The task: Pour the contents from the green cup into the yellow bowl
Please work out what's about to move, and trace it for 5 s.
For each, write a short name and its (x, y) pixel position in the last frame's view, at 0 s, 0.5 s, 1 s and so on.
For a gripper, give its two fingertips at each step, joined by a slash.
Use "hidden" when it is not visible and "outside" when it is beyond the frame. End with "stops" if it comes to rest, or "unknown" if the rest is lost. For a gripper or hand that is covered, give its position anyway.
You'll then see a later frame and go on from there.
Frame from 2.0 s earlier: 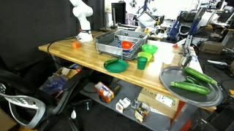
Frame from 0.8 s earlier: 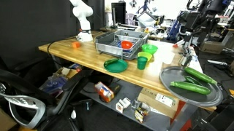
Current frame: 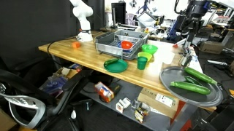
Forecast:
gripper: (188, 41)/(177, 40) (178, 50)/(166, 46) (167, 59)/(156, 53) (166, 58)/(154, 52) (159, 62)/(150, 53) (158, 64)/(149, 55) (157, 64)/(149, 55) (152, 62)/(148, 53) (150, 60)/(148, 53) (147, 64)/(145, 57) (145, 64)/(143, 57)

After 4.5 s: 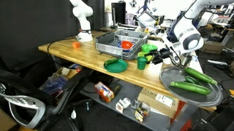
dark green cup: (142, 63) (142, 63) (142, 63) (142, 62) (143, 61) (146, 55) (151, 50) (154, 50) (155, 48) (156, 47) (154, 48)
gripper: (147, 64)/(145, 57) (145, 64)/(143, 57) (143, 65)/(141, 59) (142, 64)/(141, 59) (144, 63)/(142, 57) (148, 57)/(144, 51) (154, 52)/(150, 46) (156, 52)/(152, 46) (157, 53)/(153, 46) (157, 50)/(154, 44) (153, 53)/(151, 47)

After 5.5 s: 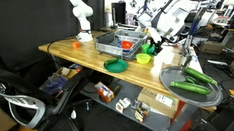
dark green cup: (152, 50) (152, 48) (151, 48) (151, 48) (150, 47) (148, 47) (148, 48) (147, 48) (146, 48) (145, 50) (145, 50)
gripper: (153, 54)/(150, 48) (154, 52)/(150, 46) (153, 53)/(148, 47) (153, 53)/(148, 47) (153, 50)/(148, 44) (152, 50)/(145, 44) (153, 53)/(145, 48) (151, 51)/(144, 46) (150, 52)/(143, 47) (148, 51)/(141, 47) (150, 48)/(142, 45)

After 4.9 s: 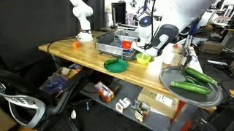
dark green cup: (145, 50) (145, 50) (146, 46) (149, 36) (149, 35) (145, 39) (145, 48) (145, 56) (144, 62) (142, 64) (141, 65)
gripper: (150, 48)/(142, 45) (150, 47)/(142, 44) (151, 45)/(144, 41) (154, 39)/(148, 33) (154, 38)/(148, 32) (147, 42)/(140, 34) (141, 44)/(134, 37) (150, 62)/(142, 56) (150, 63)/(140, 59) (146, 65)/(138, 61) (145, 66)/(137, 62)

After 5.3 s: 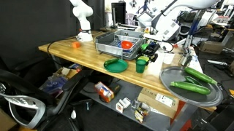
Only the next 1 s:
gripper: (146, 65)/(136, 61) (147, 63)/(138, 58) (152, 58)/(142, 52)

